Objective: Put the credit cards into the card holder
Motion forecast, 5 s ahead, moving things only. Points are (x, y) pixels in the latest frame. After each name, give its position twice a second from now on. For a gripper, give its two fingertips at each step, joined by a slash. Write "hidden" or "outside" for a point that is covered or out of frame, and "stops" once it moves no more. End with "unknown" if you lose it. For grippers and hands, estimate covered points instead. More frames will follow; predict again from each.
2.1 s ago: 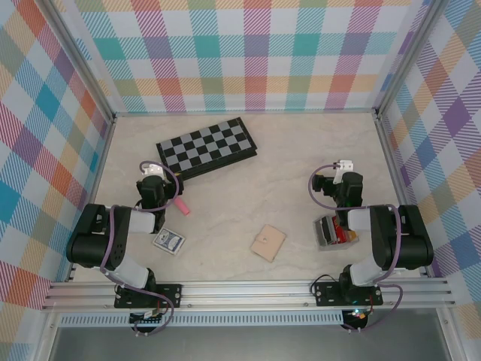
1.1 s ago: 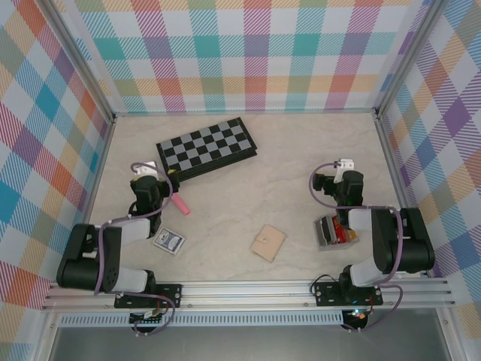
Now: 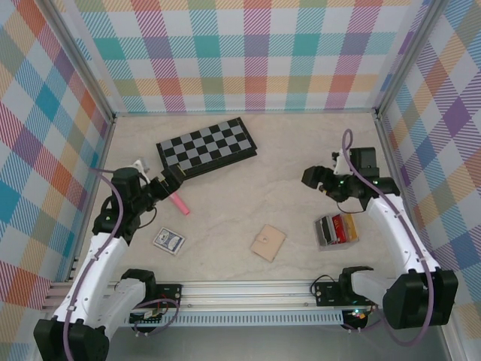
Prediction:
tan card holder: (268, 243) (268, 243) (268, 243) hidden (258, 229) (259, 232) (260, 236) stops
robot's left gripper: (163, 185)/(181, 172) (209, 218)/(227, 213) (209, 221)/(226, 216) (197, 219)/(216, 213) (199, 222)/(217, 216) (207, 226)/(224, 220) (217, 232)/(234, 227) (235, 237)/(247, 233) (243, 235)/(251, 232) (245, 234)/(254, 230) (249, 232)/(250, 231)
robot's right gripper: (303, 179)/(319, 187) (278, 228)/(289, 231) (266, 257)/(277, 258) (235, 246)/(246, 246) (243, 210)/(255, 211) (251, 215)/(264, 215) (264, 234)/(276, 236) (263, 244)/(270, 246) (264, 235)/(269, 237) stops

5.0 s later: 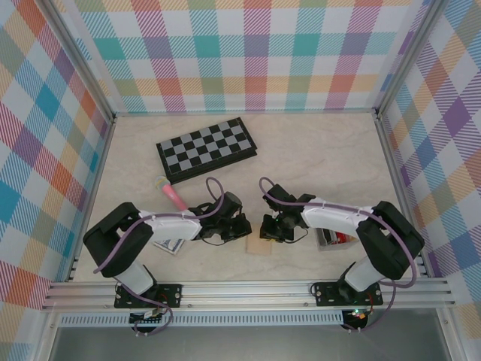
clear box of cards: (336, 230) (336, 230) (336, 230) (336, 230) (336, 230) (334, 229) (323, 224) (312, 219) (300, 213) (286, 207) (274, 201)
gold credit card: (349, 226) (349, 226) hidden hidden (349, 226) (347, 225) (335, 219) (324, 213) (311, 207) (298, 202) (284, 194)
robot's left gripper: (249, 232)/(250, 231) (251, 228)/(251, 228) (247, 231)/(247, 231) (241, 234)/(241, 234) (239, 234)/(241, 234) (232, 228)/(246, 225) (229, 226)/(246, 223) (231, 224)/(248, 222) (235, 222)/(252, 219) (237, 221)/(254, 217) (234, 219)/(250, 213)
robot's right gripper: (263, 238)/(268, 239) (259, 237)/(270, 238) (266, 237)/(269, 237) (279, 237)/(286, 237) (280, 237)/(290, 237) (347, 194)/(370, 216) (351, 213)/(359, 239) (339, 200)/(343, 225) (313, 195)/(320, 218) (290, 192)/(301, 212) (273, 177)/(285, 195)

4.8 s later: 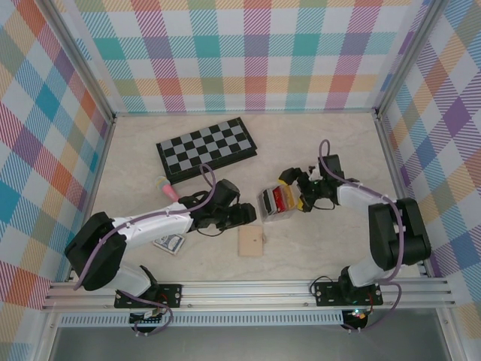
gold credit card: (288, 196) (277, 191) stops
robot's left gripper: (236, 221)/(252, 216) (238, 214)/(251, 207) (249, 207)/(257, 201) stops
robot's right gripper: (278, 182)/(291, 201) (268, 174)/(281, 188) (280, 178)/(298, 186) (279, 184)/(298, 186) (278, 188)/(295, 185) (278, 189)/(294, 184) (279, 188)/(292, 183) (279, 186)/(290, 183) (281, 184)/(286, 182) (282, 183)/(285, 182) (281, 181)/(282, 181)

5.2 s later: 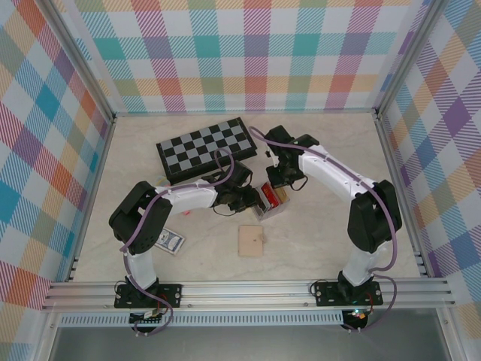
gold credit card: (278, 190) (276, 187) (271, 182) (265, 180) (261, 178) (262, 188) (262, 233) (265, 237) (264, 235) (261, 229) (258, 226)
robot's left gripper: (251, 204)/(257, 202) (248, 198)/(259, 193) (242, 181)/(252, 173) (254, 179)/(258, 175) (256, 173)/(256, 173) (246, 184)/(252, 177) (216, 226)/(230, 218) (221, 233)/(236, 227) (235, 238)/(248, 234) (242, 234)/(257, 229) (240, 236)/(254, 231)
robot's right gripper: (279, 183)/(279, 182) (279, 176)/(279, 176) (274, 177)/(274, 177) (266, 177)/(266, 177) (265, 176)/(267, 179) (270, 183)/(270, 184) (261, 235)/(261, 235) (269, 237)/(270, 237) (264, 235)/(265, 235) (261, 229)/(262, 229) (258, 226)/(258, 226)

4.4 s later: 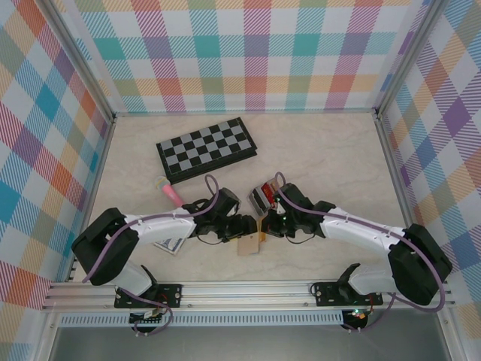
gold credit card: (262, 229) (259, 227) (256, 224) (255, 225) (253, 226) (268, 236) (271, 232) (272, 234) (273, 236) (270, 235) (260, 235)
robot's left gripper: (241, 236)/(255, 231) (241, 234)/(255, 230) (240, 236)/(254, 232) (240, 233)/(245, 232) (236, 233)/(236, 233) (222, 238)/(222, 238) (223, 239)/(223, 239) (229, 240)/(229, 240) (229, 240)/(229, 240) (229, 240)/(229, 240) (233, 240)/(233, 240)
robot's right gripper: (262, 230)/(262, 230) (259, 226)/(259, 226) (256, 224)/(256, 224) (254, 224)/(254, 224) (255, 224)/(255, 224) (269, 235)/(269, 235) (273, 230)/(274, 230) (273, 234)/(274, 234) (274, 235)/(274, 235) (269, 235)/(270, 235) (257, 235)/(258, 236)

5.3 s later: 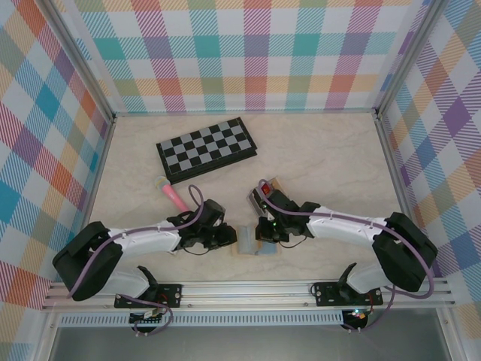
gold credit card: (259, 236) (252, 236) (249, 237) (249, 238) (253, 239) (252, 239) (248, 238) (247, 239) (247, 241) stops

